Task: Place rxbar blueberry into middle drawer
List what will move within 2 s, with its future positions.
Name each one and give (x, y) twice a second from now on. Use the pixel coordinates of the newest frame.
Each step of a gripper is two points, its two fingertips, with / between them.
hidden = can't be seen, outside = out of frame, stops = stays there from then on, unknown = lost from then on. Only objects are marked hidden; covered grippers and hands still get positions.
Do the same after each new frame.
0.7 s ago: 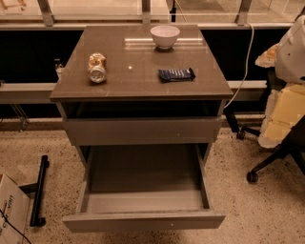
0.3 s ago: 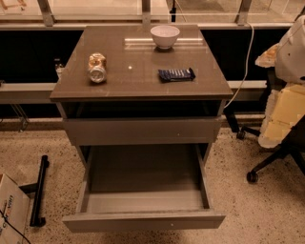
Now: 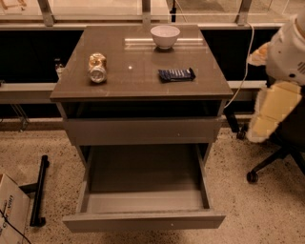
robot gripper with yellow fingers: (254, 138)/(249, 61) (234, 126)/(233, 57) (224, 119)/(227, 54) (221, 116)/(225, 53) (217, 113)/(223, 52)

